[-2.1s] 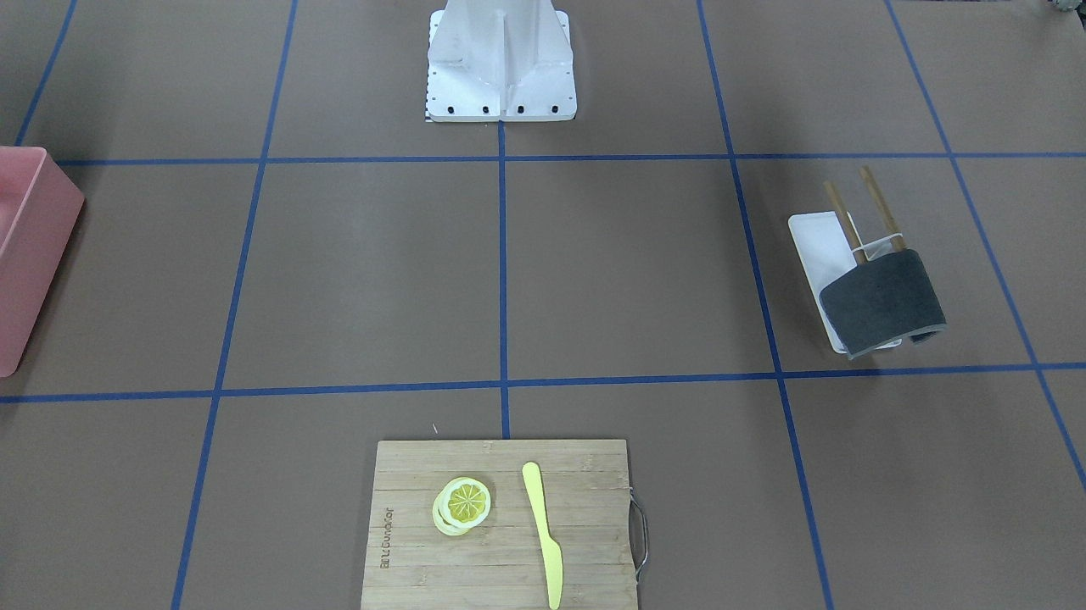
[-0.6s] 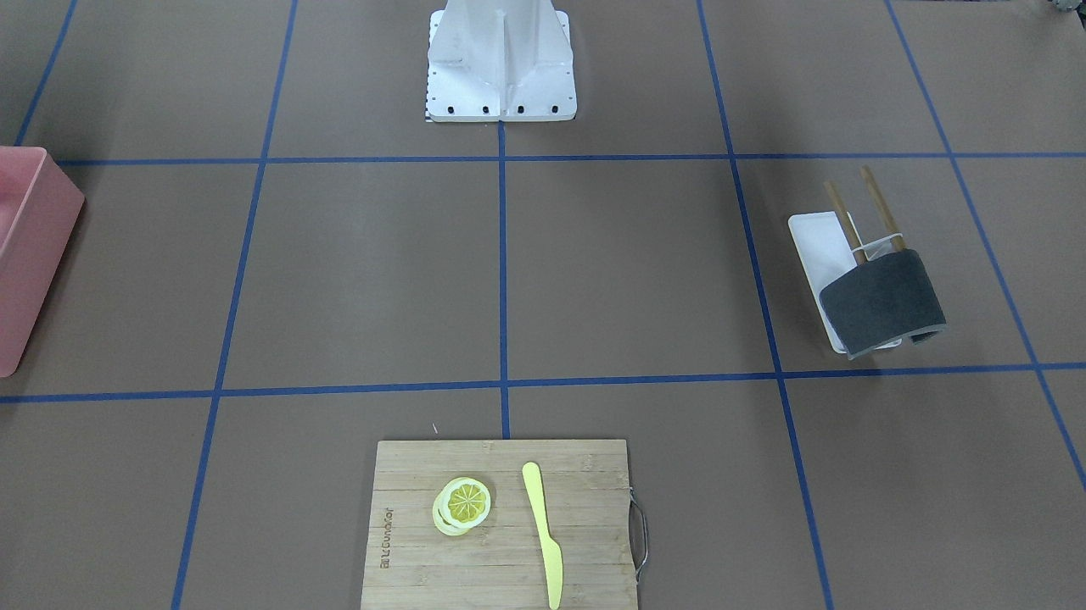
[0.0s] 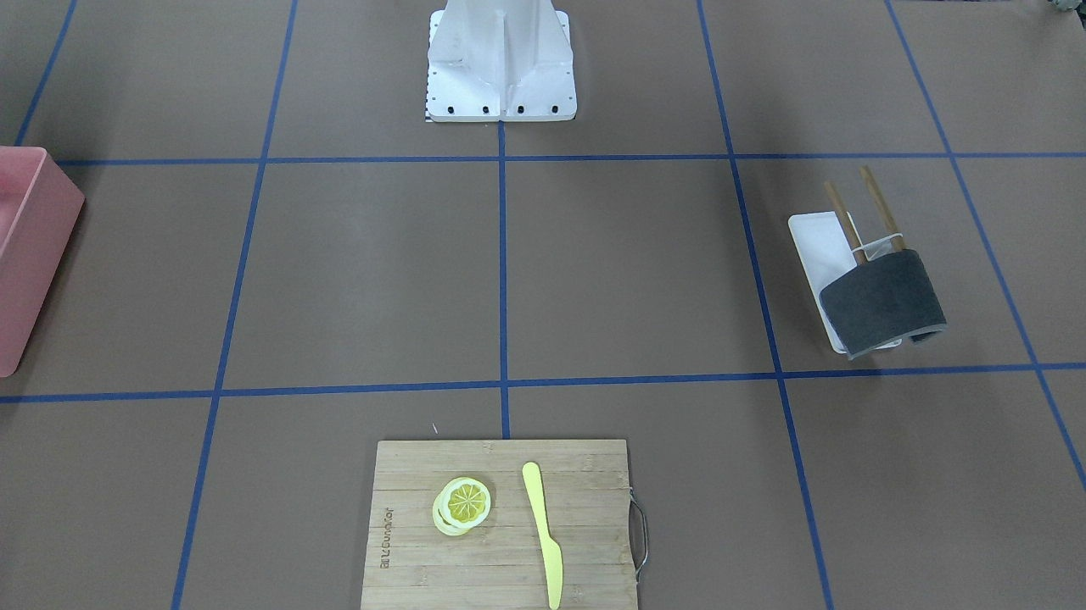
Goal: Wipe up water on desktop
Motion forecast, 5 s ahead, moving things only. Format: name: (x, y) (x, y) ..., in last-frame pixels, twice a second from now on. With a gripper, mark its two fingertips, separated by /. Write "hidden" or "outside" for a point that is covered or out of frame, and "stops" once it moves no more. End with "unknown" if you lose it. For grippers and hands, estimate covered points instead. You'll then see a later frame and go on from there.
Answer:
robot's left gripper: outside outside outside outside outside outside/(1063, 255) (1035, 268)/(981, 278) (982, 289)/(932, 298) (941, 293)/(900, 299) (923, 295)/(913, 296) (935, 289)/(933, 290)

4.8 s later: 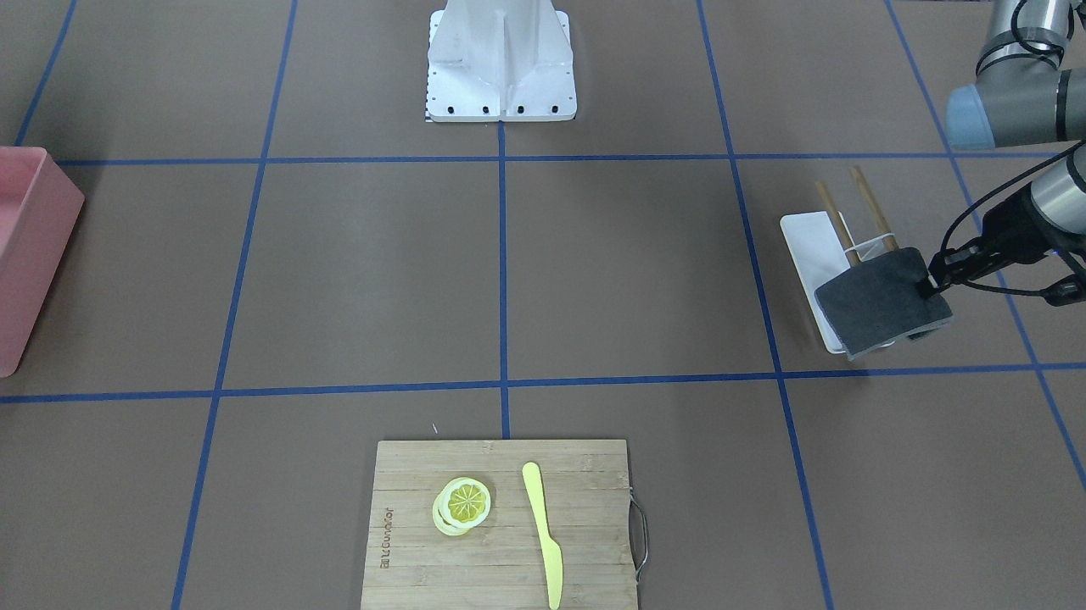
dark gray cloth: (881, 302) (882, 305) (883, 309) (843, 307) (668, 287) (565, 268) (515, 250) (468, 233) (459, 222) (451, 211) (447, 206)
robot's left gripper: (926, 292)/(924, 292) (971, 284)/(970, 284) (996, 288)/(995, 289) (867, 308)/(866, 309) (676, 288)/(675, 289) (568, 252)/(567, 254) (512, 242)/(511, 243) (479, 214)/(478, 216) (462, 189)/(461, 191) stops
robot's right gripper: outside outside outside (13, 229)/outside (159, 210)/(87, 259) (348, 181)/(293, 238) (443, 159)/(400, 213) (454, 157)/(412, 210) (453, 158)/(411, 211) (448, 176)/(426, 204) (440, 188)/(439, 190)

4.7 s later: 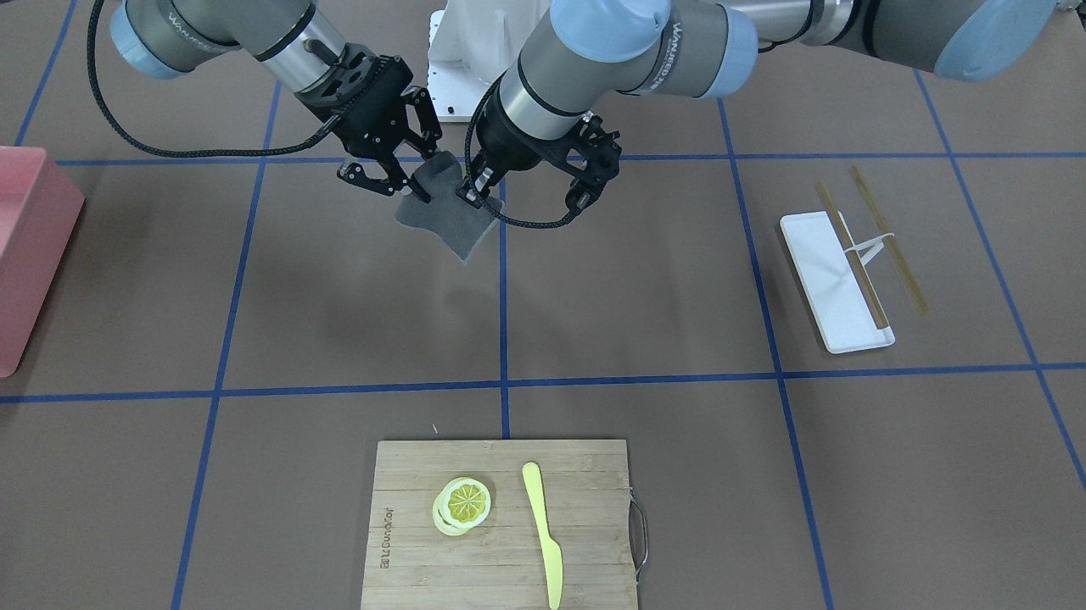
dark gray cloth: (448, 207) (447, 205) (441, 206) (366, 241) (291, 276) (210, 315) (196, 316) (260, 275) (325, 234) (361, 216) (323, 258)
robot's left gripper: (468, 194)/(467, 196) (468, 195)/(467, 197) (505, 197)/(483, 229) (590, 227)/(555, 271) (711, 243)/(665, 280) (834, 249)/(772, 270) (903, 261)/(833, 271) (936, 282)/(867, 295) (951, 293)/(881, 306) stops
robot's right gripper: (446, 181)/(430, 200) (441, 188)/(440, 189) (437, 188)/(436, 190) (387, 212)/(386, 213) (277, 258)/(275, 258) (166, 305)/(165, 306) (158, 314)/(156, 314) (259, 275)/(258, 275) (343, 215)/(342, 216) (374, 201)/(372, 201) (296, 281)/(294, 282)

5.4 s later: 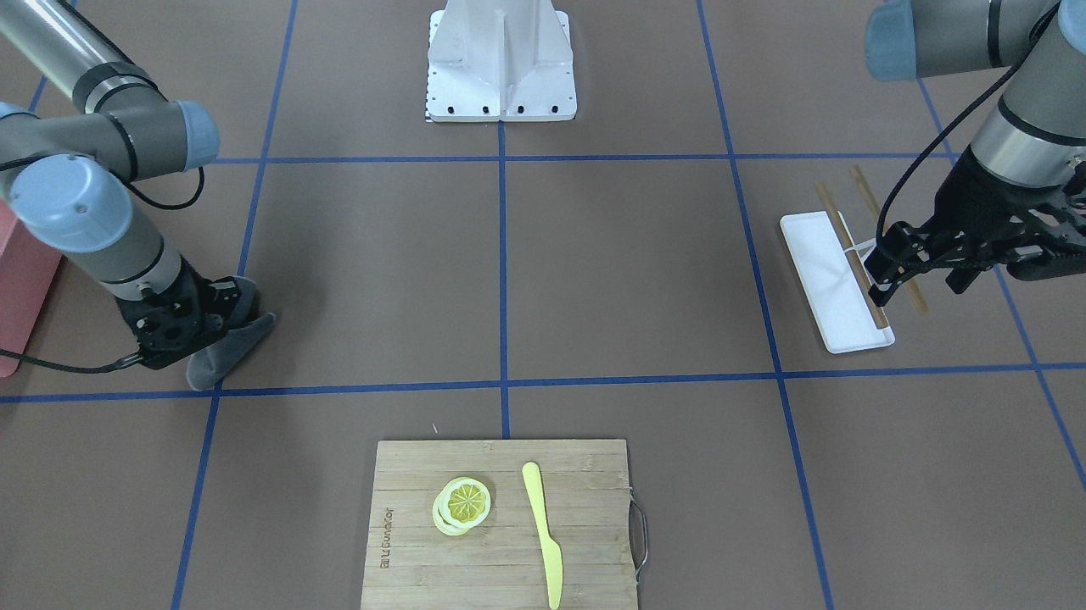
dark gray cloth: (229, 337) (279, 307) (328, 276) (360, 253) (333, 255) (306, 257) (236, 275) (152, 298) (70, 299) (2, 246) hidden
robot's right gripper: (221, 335)/(219, 336) (226, 345)/(225, 346) (318, 292)/(316, 293) (398, 206)/(397, 207) (374, 203)/(373, 203) (290, 248)/(289, 249) (210, 286)/(209, 287) (154, 302)/(152, 303) (24, 268)/(22, 269) outside outside

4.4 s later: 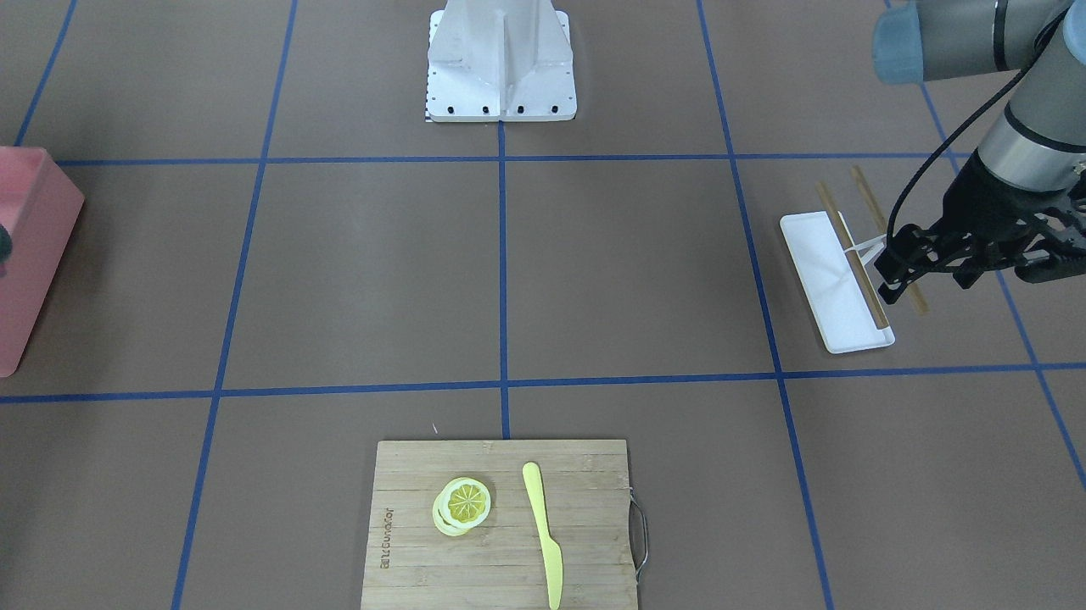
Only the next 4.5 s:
robot's left gripper: (959, 284)/(889, 298) (960, 284)/(889, 297) (966, 282)/(895, 295) (1061, 262)/(986, 271) outside outside outside outside stops

